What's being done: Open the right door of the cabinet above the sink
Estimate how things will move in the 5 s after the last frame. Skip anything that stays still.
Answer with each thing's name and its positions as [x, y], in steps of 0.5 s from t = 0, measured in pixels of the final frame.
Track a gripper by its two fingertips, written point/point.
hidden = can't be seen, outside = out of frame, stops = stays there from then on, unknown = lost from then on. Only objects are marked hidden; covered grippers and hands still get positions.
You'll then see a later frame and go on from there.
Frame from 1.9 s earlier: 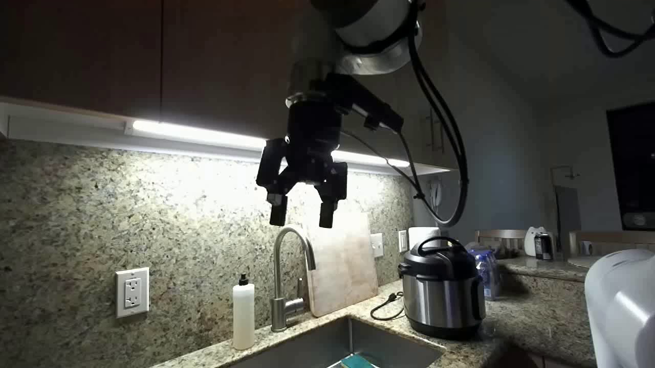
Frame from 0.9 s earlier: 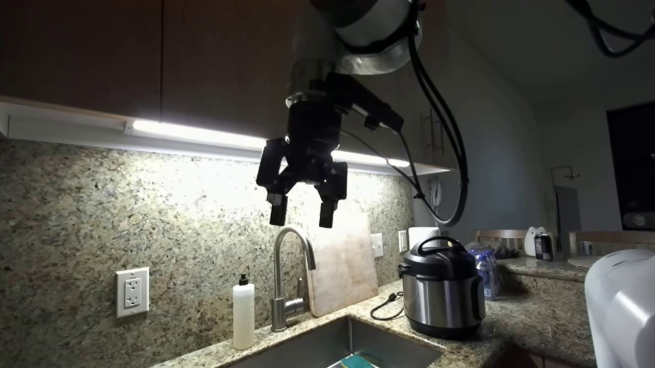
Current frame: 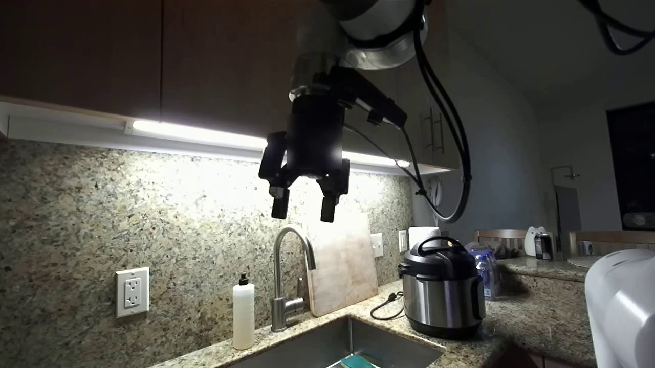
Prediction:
black two-finger gripper: [278, 217]/[326, 221] [296, 174]/[341, 183] [316, 93]/[356, 107] [329, 49]/[369, 67] [343, 21]/[381, 42] [359, 23]/[395, 40] [368, 29]/[402, 42] [360, 45]/[392, 52] [355, 54]/[386, 59] [342, 63]/[373, 66] [337, 80]/[367, 79]

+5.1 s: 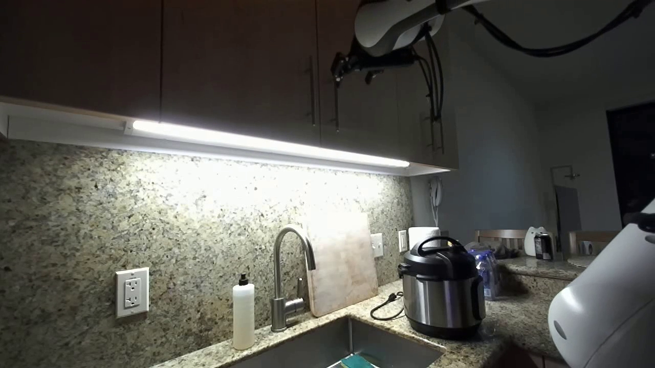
brown wooden cabinet door: [357, 74] [357, 74] [357, 74] [357, 74] [357, 74] [358, 74] [359, 74] [360, 74] [364, 74] [369, 74] [374, 73]
black two-finger gripper: [337, 85]/[367, 83] [334, 87]/[364, 85] [333, 93]/[361, 88] [332, 99]/[359, 93] [330, 103]/[356, 98] [329, 101]/[349, 100] [333, 99]/[354, 99] [341, 98]/[370, 98] [349, 91]/[380, 93] [357, 88]/[390, 90] [363, 85]/[399, 88]

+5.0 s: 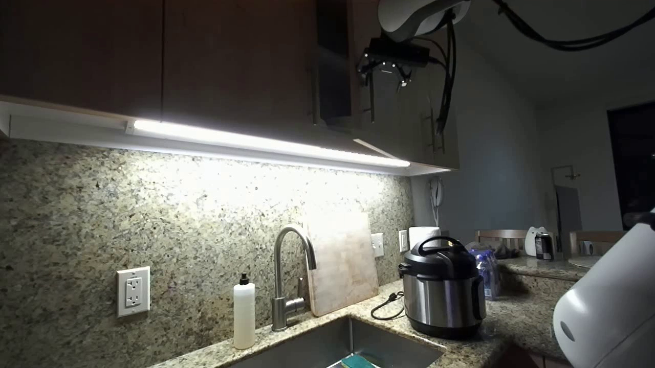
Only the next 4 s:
brown wooden cabinet door: [374, 73] [382, 72] [390, 71] [398, 71] [403, 70] [409, 70] [415, 70] [422, 70] [429, 70]
black two-finger gripper: [363, 85]/[399, 88] [381, 81]/[416, 85] [395, 78]/[429, 85] [410, 75]/[442, 86] [420, 73]/[450, 86] [432, 71]/[458, 87] [445, 69]/[472, 85] [461, 68]/[492, 80] [478, 67]/[512, 75]

